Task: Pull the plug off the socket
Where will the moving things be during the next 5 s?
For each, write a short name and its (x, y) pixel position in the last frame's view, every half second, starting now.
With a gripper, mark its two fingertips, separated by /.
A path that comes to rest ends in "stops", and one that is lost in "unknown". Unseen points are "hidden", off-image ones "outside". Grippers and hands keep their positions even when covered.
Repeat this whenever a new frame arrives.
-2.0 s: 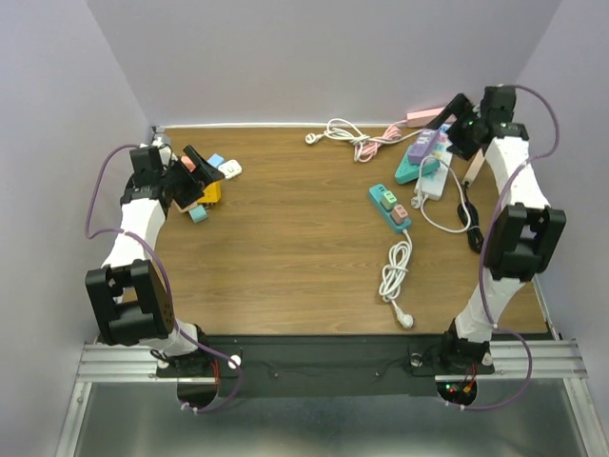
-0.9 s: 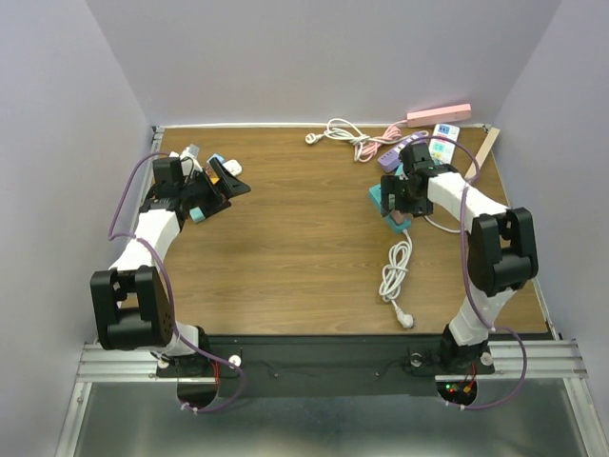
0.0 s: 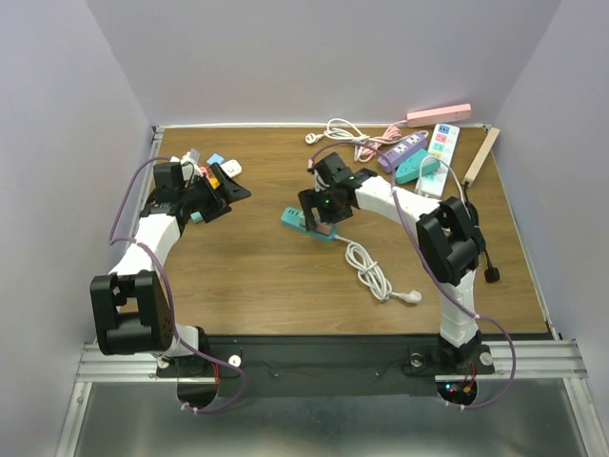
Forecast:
teal power strip: (308, 225) (295, 233) (297, 233) (297, 233) (320, 227) (326, 223) stops
green plug: (306, 220) (293, 225) (295, 228) (295, 228) (321, 221) (327, 216) (327, 215) (327, 215) (327, 215) hidden hidden
dusty pink plug: (324, 226) (312, 228) (313, 231) (313, 231) (338, 216) (344, 212) stops
robot's left gripper: (231, 207)/(249, 193) (234, 204)/(250, 192) (262, 198)/(264, 197) (284, 203)/(284, 203) (301, 223)/(301, 223) (305, 234)/(305, 234) (294, 189)/(305, 189) (313, 188)/(331, 198) (320, 199)/(335, 213) (325, 212)/(337, 225) (324, 219)/(330, 225)
robot's right gripper: (308, 230)/(331, 223) (300, 213)/(327, 206) (330, 239)/(330, 239) (341, 276)/(341, 276) (358, 240)/(358, 240) (356, 221)/(356, 221) (354, 209)/(373, 214) (348, 211)/(371, 221) (354, 215)/(376, 228) (354, 218)/(377, 232) (355, 221)/(378, 234)

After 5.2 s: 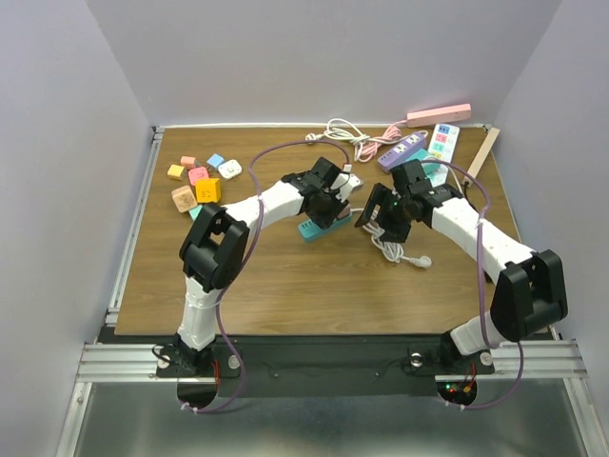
teal power strip: (324, 225) (304, 217) (317, 223) (325, 214) (326, 214) (328, 216) (331, 222) (336, 228) (338, 225) (335, 228) (330, 231)
green plug: hidden (305, 204) (309, 209) (313, 200) (313, 202) (314, 204) (307, 206) (272, 196) (221, 194) (223, 204) (237, 207)
dusty pink plug: (343, 209) (317, 192) (318, 197) (324, 188) (321, 189) (322, 191) (323, 198) (328, 203) (325, 202) (318, 207) (310, 212)
large yellow cube socket: (208, 190) (208, 190) (208, 190) (208, 190) (208, 190) (208, 190) (208, 190) (208, 190) (211, 175) (215, 172) (219, 169)
robot's left gripper: (323, 219)/(329, 226) (303, 210)/(310, 213) (311, 219)/(315, 216) (315, 205)/(316, 200) (315, 210)/(315, 203) (322, 212)/(321, 204) (317, 221)/(317, 213) (291, 210)/(290, 202) (209, 178)/(213, 172) (202, 206)/(218, 187) (267, 208)/(279, 195)
robot's right gripper: (356, 225)/(378, 238) (349, 233)/(369, 246) (333, 224)/(348, 241) (331, 213)/(337, 229) (331, 209)/(335, 223) (314, 205)/(318, 220) (317, 215)/(319, 226) (323, 218)/(324, 228) (323, 223)/(326, 232) (320, 228)/(325, 235) (314, 231)/(318, 238)

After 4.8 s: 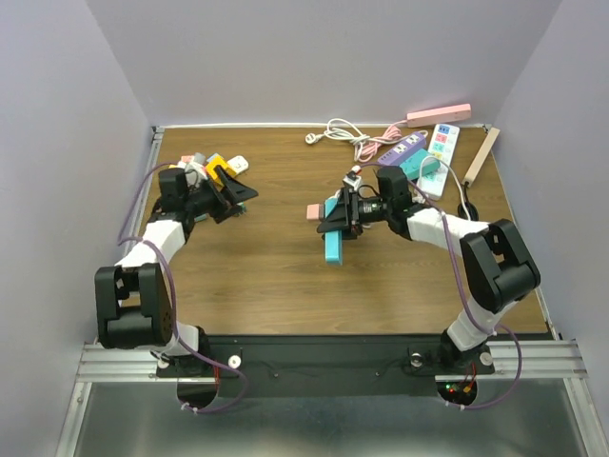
teal power strip: (333, 231) (324, 231) (317, 225) (313, 227) (311, 226) (312, 225) (314, 225) (313, 231) (314, 233) (329, 226) (349, 209)
dusty pink plug: (315, 212) (304, 211) (297, 208) (293, 210) (291, 209) (291, 206) (293, 206) (292, 212) (293, 215) (248, 198) (216, 206)
robot's left gripper: (242, 206)/(256, 192) (285, 200)/(287, 188) (297, 213)/(293, 195) (297, 210)/(294, 197) (297, 216)/(292, 192) (294, 211)/(297, 208) (297, 212)/(297, 211) (298, 210)/(300, 208) (299, 210)/(300, 208) (250, 190)/(252, 188) (212, 205)/(220, 196)
robot's right gripper: (316, 230)/(321, 237) (308, 230)/(311, 237) (300, 225)/(303, 232) (296, 227)/(299, 235) (295, 226)/(297, 233) (296, 226)/(297, 232) (298, 228)/(299, 233) (297, 233)/(298, 239) (297, 235)/(297, 240) (313, 225)/(314, 232) (334, 205)/(336, 213)

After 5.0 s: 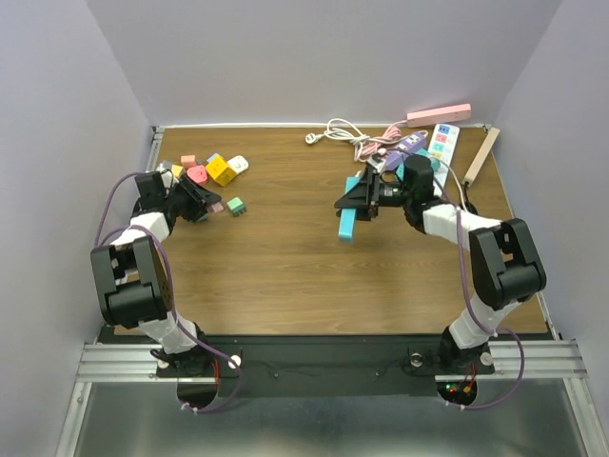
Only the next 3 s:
teal power strip: (349, 209) (381, 182) (389, 168) (390, 161) stops
dusty pink plug: (216, 206) (235, 234) stops
robot's left gripper: (212, 205)/(220, 196) (199, 213)/(217, 194) (195, 202)/(214, 184) (200, 207)/(218, 190) (208, 204)/(225, 188) (210, 189)/(230, 180) (226, 198)/(245, 194)
robot's right gripper: (334, 205)/(336, 213) (369, 171)/(374, 182) (399, 151)/(407, 164) (399, 131)/(411, 155) (393, 145)/(408, 165) (397, 183)/(411, 195) (401, 199)/(410, 212)

